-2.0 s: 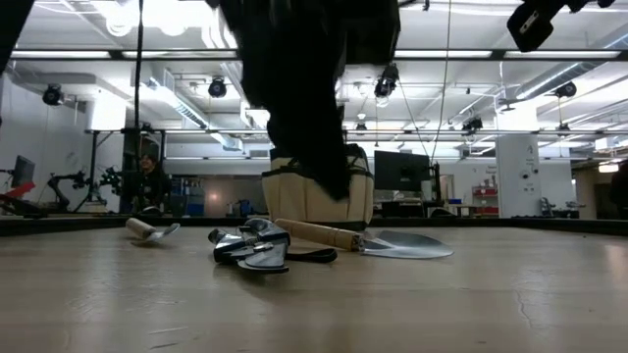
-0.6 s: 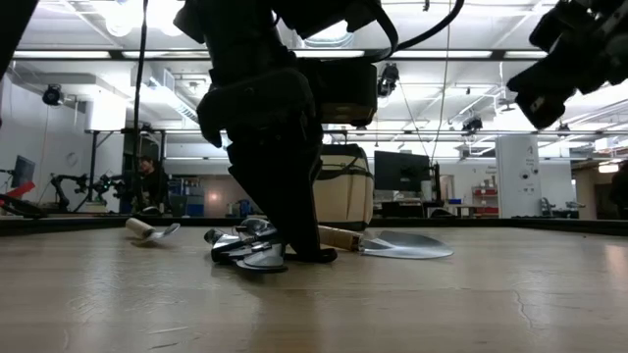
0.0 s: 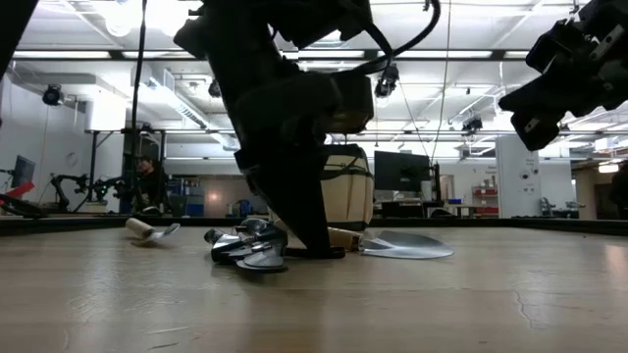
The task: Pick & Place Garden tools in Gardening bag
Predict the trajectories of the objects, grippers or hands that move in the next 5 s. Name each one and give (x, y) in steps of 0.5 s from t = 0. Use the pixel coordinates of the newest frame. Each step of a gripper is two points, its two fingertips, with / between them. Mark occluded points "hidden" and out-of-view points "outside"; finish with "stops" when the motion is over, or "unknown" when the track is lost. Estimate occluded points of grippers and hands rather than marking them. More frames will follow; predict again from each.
pruning shears with dark teal handles: (252, 246) (251, 246) (234, 244) (235, 248) (241, 248) (246, 248) (249, 248) (248, 248) (248, 248) (245, 248) (235, 239)
wide trowel with wooden handle: (365, 241) (365, 241) (365, 241) (365, 241) (365, 241) (365, 241) (366, 241) (369, 241) (373, 241) (386, 242) (398, 242)
robot's left gripper: (317, 263)/(317, 263) (334, 228)/(334, 228) (354, 145)/(354, 145) (352, 157)/(352, 157) (319, 198)/(327, 193) (326, 186)/(338, 165) (332, 231)/(339, 221) (353, 250)/(358, 247) (351, 263)/(351, 263) (385, 212)/(385, 211) (428, 123)/(428, 123)

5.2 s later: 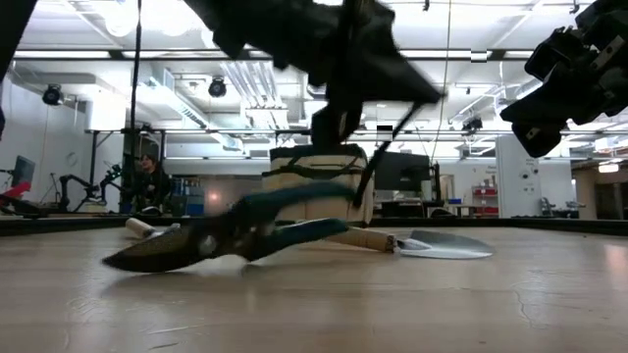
pruning shears with dark teal handles: (231, 231) (330, 177) (329, 121) (286, 88) (250, 110) (263, 122) (273, 128) (278, 132) (278, 141) (271, 151) (261, 154)
wide trowel with wooden handle: (398, 242) (398, 242) (412, 241) (430, 238) stops
robot's left gripper: (432, 72)/(432, 72) outside outside outside (273, 17)/(273, 17) (274, 37)/(274, 37) (281, 41)/(281, 41) (293, 52)/(293, 52) (295, 57)/(295, 57) (289, 50)/(289, 50) (255, 62)/(255, 62)

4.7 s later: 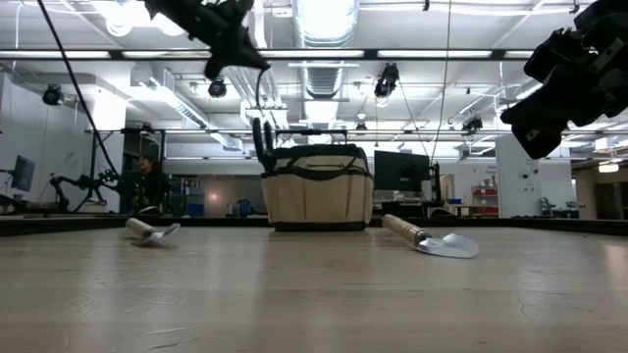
pruning shears with dark teal handles: (267, 155) (257, 154) (271, 170) stops
robot's left gripper: (268, 66)/(268, 66) (263, 67)/(263, 67) (289, 84)/(289, 84) (279, 91)/(279, 91) (283, 84)/(285, 80) (292, 51)/(292, 38) (320, 55)/(318, 42) (347, 75)/(347, 60) (349, 68)/(348, 52) stops
robot's right gripper: (503, 119)/(503, 119) (503, 119)/(503, 119) (503, 119)/(503, 119) (503, 119)/(503, 119) (503, 119)/(503, 119) (503, 119)/(503, 119) (503, 119)/(503, 119) (503, 119)/(503, 119) (496, 123)/(496, 123) (476, 35)/(476, 35) (465, 28)/(465, 28)

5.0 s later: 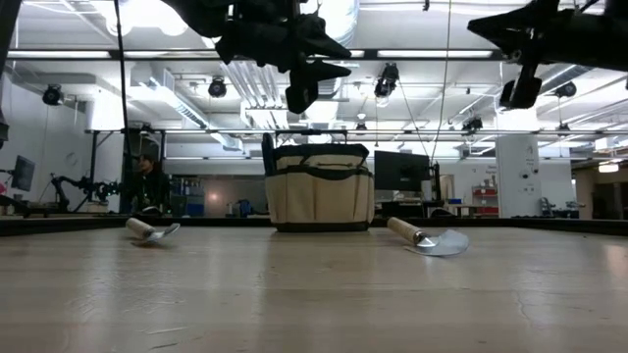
wide trowel with wooden handle: (429, 238) (429, 238) (423, 238) (415, 238) (411, 240) (403, 226) (374, 147) (346, 69) (333, 34) (324, 10) (320, 2)
robot's left gripper: (346, 66)/(346, 50) (347, 64)/(347, 47) (347, 53)/(346, 36) (346, 54)/(344, 38) (345, 55)/(344, 39) (341, 62)/(339, 46) (341, 60)/(338, 44) outside outside outside outside
robot's right gripper: (465, 28)/(465, 28) (489, 107)/(491, 112) (466, 178)/(485, 204) (428, 215)/(453, 243) (417, 228)/(442, 253) (411, 236)/(424, 250) (415, 234)/(415, 234) (355, 81)/(355, 81) outside outside outside

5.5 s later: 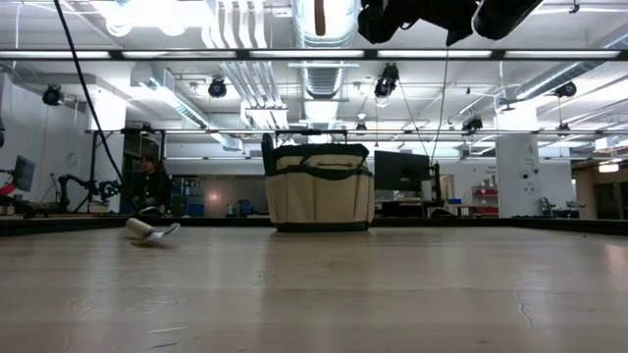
wide trowel with wooden handle: (320, 4) (316, 8) (307, 10) (285, 4) hidden hidden hidden (283, 1) (296, 3) (327, 71) (330, 109)
robot's right gripper: outside outside outside outside outside outside outside outside outside (326, 32)/(326, 32) (318, 77)/(318, 77)

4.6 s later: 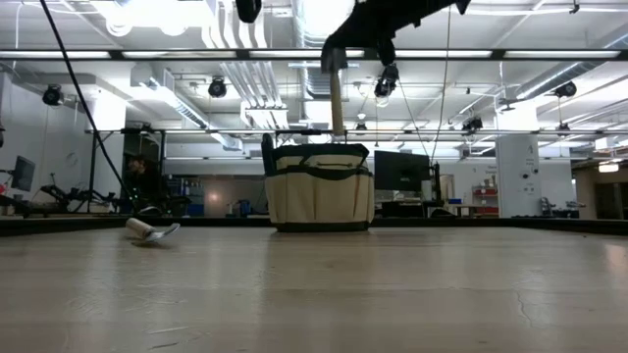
wide trowel with wooden handle: (335, 88) (329, 114) (324, 139) (327, 162) (329, 166) (327, 160) stops
narrow trowel with wooden handle: (152, 231) (152, 231) (152, 231) (152, 231) (152, 231) (152, 231) (152, 231) (152, 231) (152, 231) (140, 233) (119, 230)
robot's left gripper: outside outside outside outside outside (268, 30)/(268, 17) (235, 84)/(232, 70) (208, 154)/(196, 144) (194, 201)/(179, 193) (171, 232)/(155, 225) (154, 235)/(147, 232)
robot's right gripper: (328, 43)/(328, 43) (316, 81)/(316, 81) (313, 101)/(313, 101) (319, 128)/(319, 128) (318, 129)/(320, 131) (305, 93)/(315, 104) (300, 43)/(308, 58) (313, 20)/(318, 34) (312, 16)/(316, 29) stops

